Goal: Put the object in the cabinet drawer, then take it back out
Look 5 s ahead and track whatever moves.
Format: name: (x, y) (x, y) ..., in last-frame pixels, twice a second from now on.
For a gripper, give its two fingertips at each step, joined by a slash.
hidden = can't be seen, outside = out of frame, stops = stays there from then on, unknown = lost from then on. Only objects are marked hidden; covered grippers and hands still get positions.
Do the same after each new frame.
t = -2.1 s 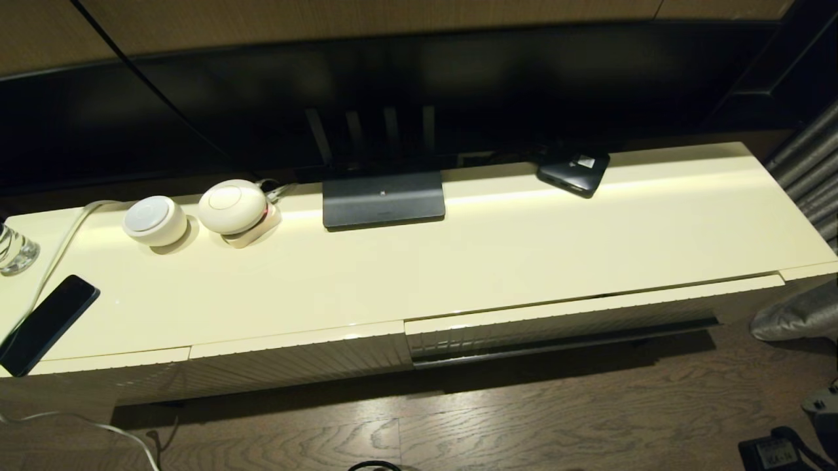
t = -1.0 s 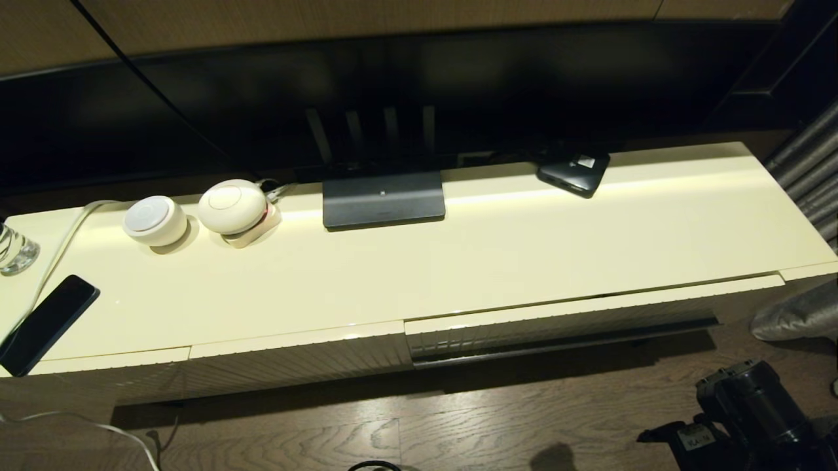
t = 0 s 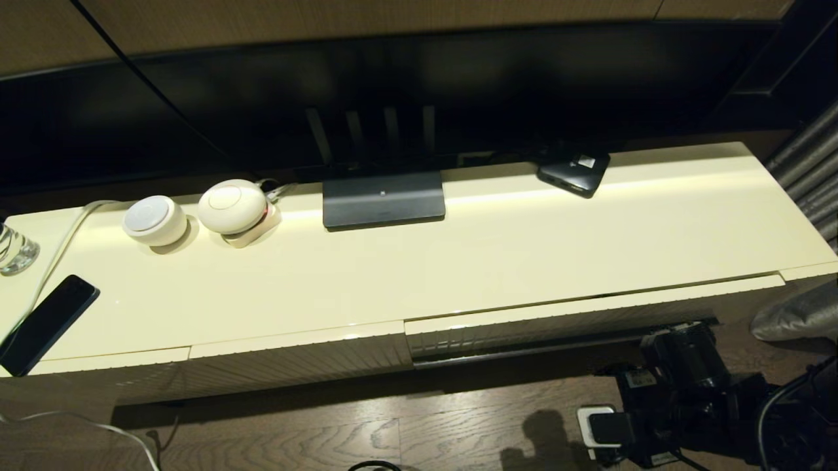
cream cabinet drawer: (579, 298) (579, 298) (579, 298) (579, 298) (579, 298) (579, 298) (579, 299) (581, 306) (587, 321) (593, 335) (594, 340)
robot's right gripper: (615, 443)/(598, 374) (607, 425)/(594, 360) (596, 411)/(585, 348) (588, 404)/(578, 342) (591, 402)/(581, 342) (589, 396)/(580, 337) (591, 401)/(580, 342) (607, 431)/(589, 367) outside/(603, 401) outside/(607, 405) (621, 452)/(610, 418)

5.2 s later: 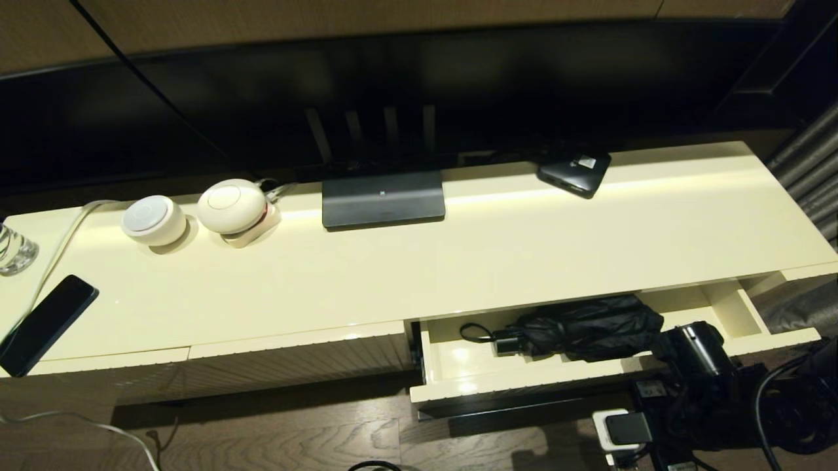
cream cabinet drawer: (594, 340) (594, 340) (594, 340) (594, 340) (594, 340) (594, 339) (593, 338) (593, 338) (593, 338) (594, 339) (604, 364)
black folding umbrella: (583, 330) (583, 330) (583, 330) (583, 330) (583, 330) (583, 328) (583, 326) (583, 326) (583, 326) (583, 328) (594, 353)
robot's right gripper: (621, 435)/(620, 433) (671, 465)/(671, 463) (718, 462)/(718, 460) (685, 407)/(685, 405) (635, 359)/(636, 359) (631, 355)/(632, 355) (641, 355)/(642, 354) (657, 363)/(658, 362) (635, 339)/(636, 339) (632, 344)/(633, 344) (640, 388)/(641, 387)

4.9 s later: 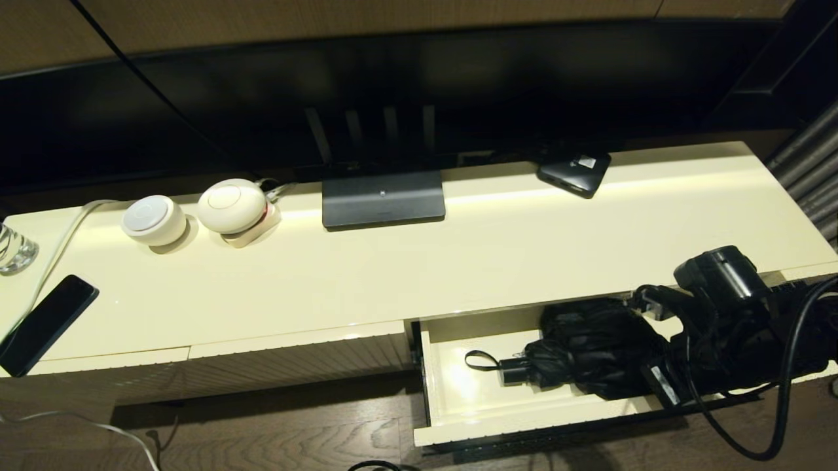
robot's right gripper: (639, 383)/(640, 383) (655, 421)/(656, 421) (658, 424)/(659, 424) (659, 408)/(660, 407) (671, 404)/(672, 403) (680, 402)/(680, 401) (659, 369)/(658, 368) (656, 366)/(655, 364) (661, 368)/(655, 359) (669, 384)/(642, 337) (668, 386)/(635, 326)

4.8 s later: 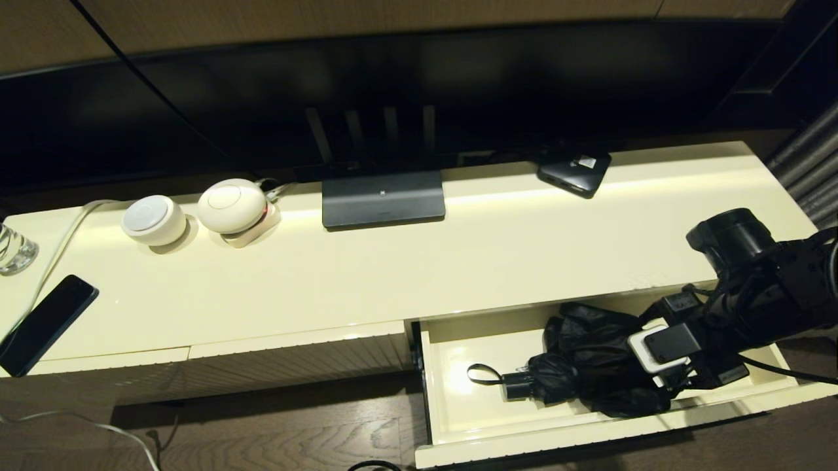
black folding umbrella: (601, 364) (601, 364) (601, 364) (601, 364) (602, 364) (607, 366) (611, 369) (644, 356) (678, 343) (699, 311) (683, 259)
robot's right gripper: (668, 383)/(637, 326) (666, 391)/(631, 328) (659, 396)/(624, 332) (654, 402)/(620, 338) (654, 405)/(623, 347) (638, 377)/(637, 375) (647, 367)/(646, 364) (681, 360)/(680, 357) (727, 347)/(726, 345) (766, 317)/(765, 314) (745, 263)/(745, 260)

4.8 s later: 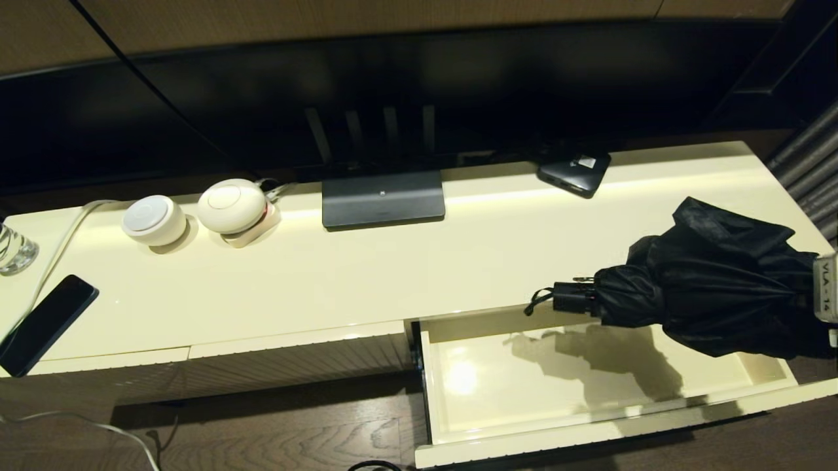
black folding umbrella: (703, 281) (652, 225) (638, 226) (627, 231) stops
robot's right gripper: (765, 290)/(766, 286) (697, 224)/(698, 221) (656, 228)/(657, 226) (657, 251)/(668, 206) (711, 302)/(719, 239) (745, 358)/(745, 356) (706, 431)/(705, 429) outside outside outside outside

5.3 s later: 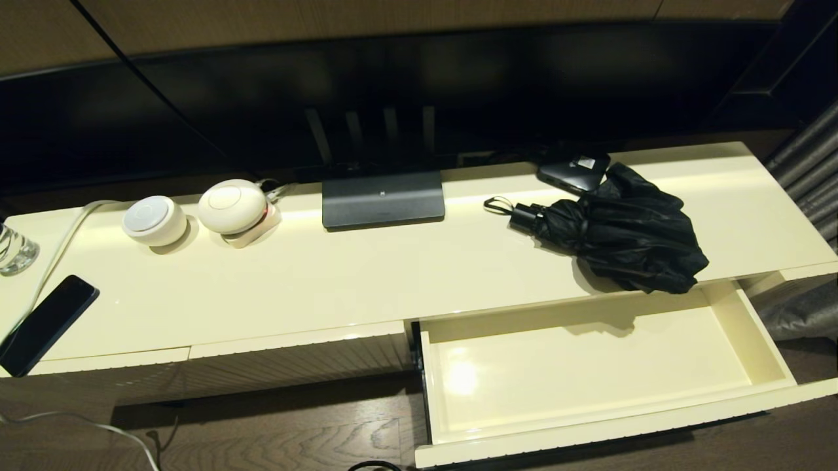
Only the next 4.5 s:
cream cabinet drawer: (609, 374) (609, 374) (609, 374) (609, 374) (609, 374) (609, 374) (606, 368) (601, 359) (596, 345) (589, 330)
robot's right gripper: outside outside outside outside outside (673, 456)/(673, 455) (657, 434)/(657, 432) (645, 414)/(645, 412) (644, 383)/(644, 382) (640, 357)/(640, 355)

